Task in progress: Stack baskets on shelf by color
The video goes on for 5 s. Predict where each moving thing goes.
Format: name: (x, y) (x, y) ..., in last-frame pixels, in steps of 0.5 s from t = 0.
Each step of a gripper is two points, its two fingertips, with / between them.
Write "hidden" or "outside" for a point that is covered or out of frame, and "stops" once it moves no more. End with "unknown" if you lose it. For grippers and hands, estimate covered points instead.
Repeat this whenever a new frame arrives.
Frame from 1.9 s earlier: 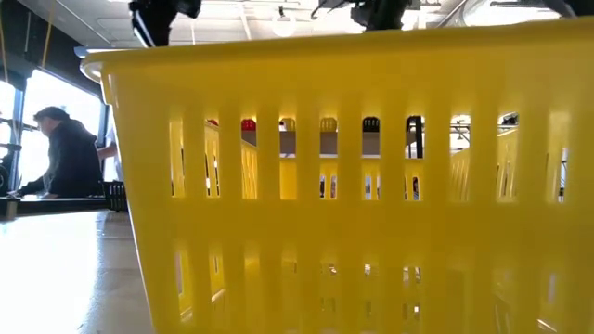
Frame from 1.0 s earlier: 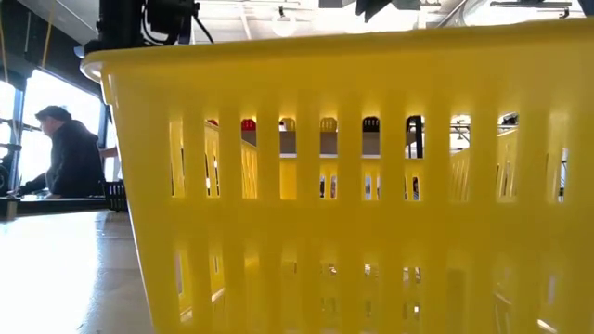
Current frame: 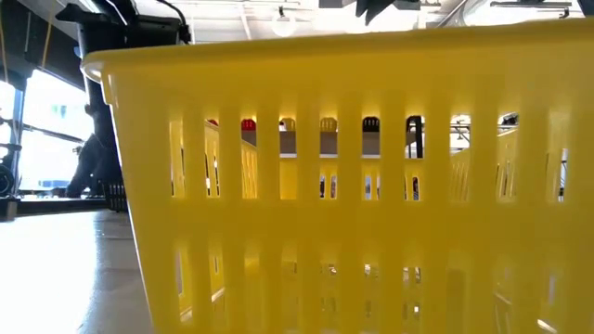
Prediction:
left gripper: (121, 184)/(147, 182) (126, 169)/(151, 168) (131, 155)/(156, 153) (137, 141)/(162, 139) (153, 128)/(175, 127) (170, 122)/(190, 120) (173, 120)/(194, 118) (167, 118)/(188, 117) (160, 117)/(183, 115) (144, 129)/(168, 127) (124, 152)/(148, 150)
right gripper: (356, 17)/(367, 26) (357, 17)/(366, 26) (357, 18)/(366, 27) (358, 19)/(365, 27) (359, 24)/(365, 30) (360, 34)/(368, 36) stops

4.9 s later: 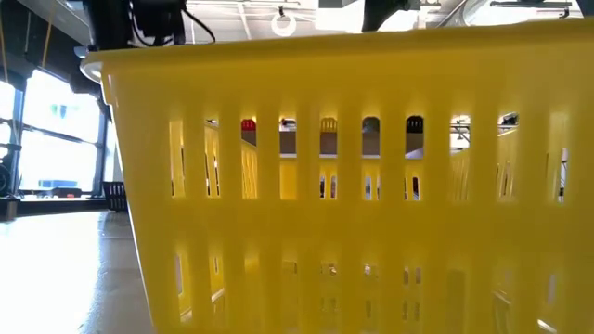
black plastic basket: (133, 196) (133, 196) (133, 196) (130, 193) (128, 178) (134, 114) (161, 65) (182, 56) hidden hidden hidden
left gripper: (125, 147)/(150, 145) (117, 174)/(141, 171) (124, 178)/(141, 176) (123, 184)/(134, 182) (121, 176)/(127, 175) (121, 114)/(127, 112) (145, 68)/(151, 66) (160, 62)/(166, 60) (148, 83)/(154, 82) (156, 84)/(162, 82) (164, 81)/(170, 79)
right gripper: (361, 36)/(368, 39) (361, 36)/(368, 39) (361, 36)/(368, 39) (361, 36)/(368, 38) (361, 34)/(368, 37) (356, 24)/(365, 29) (343, 4)/(357, 13) outside (264, 6)/(281, 15) (225, 16)/(240, 29) (218, 37)/(236, 45)

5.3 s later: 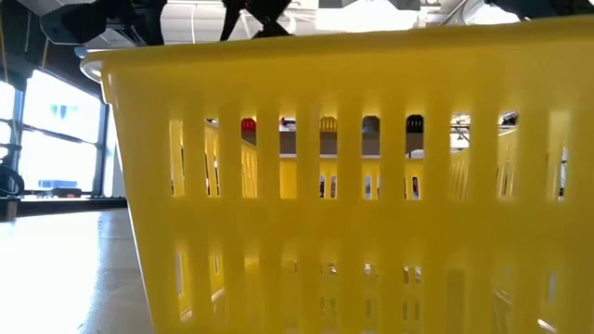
black plastic basket: hidden hidden (215, 52) (227, 52) (234, 52) hidden hidden hidden hidden hidden hidden
left gripper: (167, 80)/(173, 78) (167, 78)/(173, 76) (167, 76)/(173, 74) (158, 77)/(176, 72) (157, 76)/(181, 69) (167, 73)/(189, 67) (173, 72)/(194, 67) (175, 77)/(195, 73) (177, 82)/(196, 78) (179, 85)/(198, 82) (181, 85)/(200, 82)
right gripper: (219, 45)/(239, 52) (228, 46)/(242, 52) (237, 48)/(245, 52) (250, 49)/(257, 52) (269, 53)/(276, 55) (297, 62)/(304, 62) (324, 69)/(331, 69) (348, 74)/(355, 75) (373, 79)/(380, 80) (390, 82)/(397, 84) (394, 84)/(400, 86)

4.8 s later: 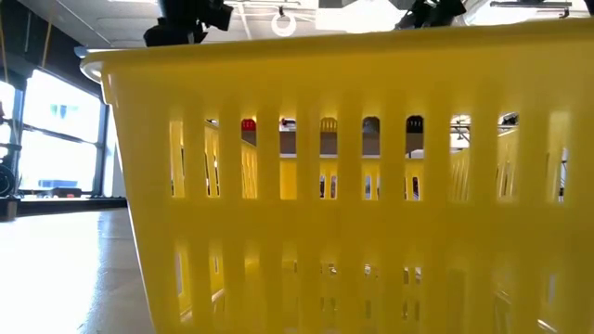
left gripper: (181, 85)/(200, 82) (181, 85)/(200, 82) (182, 85)/(200, 82) (181, 84)/(199, 81) (179, 77)/(196, 73) (177, 70)/(193, 67) (175, 67)/(189, 63) (173, 61)/(187, 58) (171, 61)/(186, 58) (171, 61)/(186, 58) (178, 47)/(197, 47)
right gripper: (394, 83)/(400, 85) (394, 84)/(400, 86) (394, 85)/(400, 87) (391, 73)/(409, 75) (394, 34)/(413, 42) (429, 26)/(448, 37) (483, 46)/(510, 56) (548, 42)/(580, 48) (538, 60)/(575, 65) (520, 70)/(534, 72) (475, 58)/(487, 60)

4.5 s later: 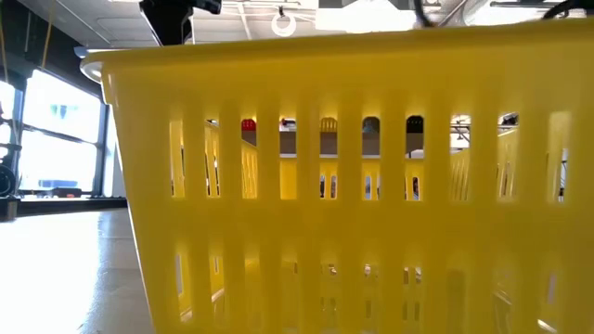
red plastic basket: hidden hidden hidden (345, 43) (308, 44) (286, 43) (287, 40) (286, 42) (277, 48) (272, 47) (269, 39)
left gripper: (171, 61)/(186, 58) (178, 47)/(197, 47) (186, 33)/(208, 37) (195, 21)/(220, 27) (211, 21)/(236, 19) (223, 32)/(244, 19) (230, 49)/(244, 30) (234, 51)/(242, 43) (231, 53)/(238, 50) (236, 50)/(242, 47) (243, 44)/(248, 42)
right gripper: (520, 70)/(534, 72) (475, 58)/(487, 60) (430, 46)/(440, 49) (388, 38)/(395, 40) (353, 43)/(360, 45) (332, 46)/(340, 47) (333, 45)/(340, 46) (335, 43)/(348, 47) (340, 37)/(363, 45) (351, 27)/(369, 34) (358, 23)/(370, 34)

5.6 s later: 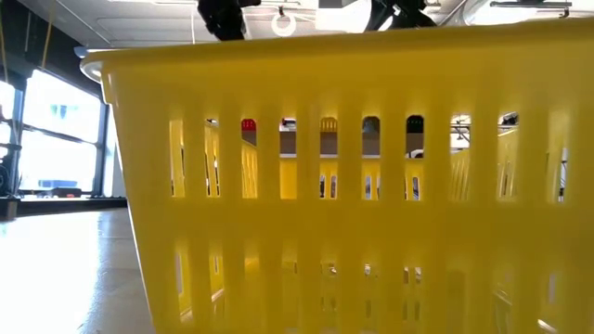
left gripper: (239, 63)/(245, 61) (233, 85)/(239, 83) (234, 103)/(239, 101) (233, 96)/(241, 94) (231, 74)/(244, 71) (229, 52)/(243, 42) (212, 34)/(216, 13) (183, 24)/(189, 21) stops

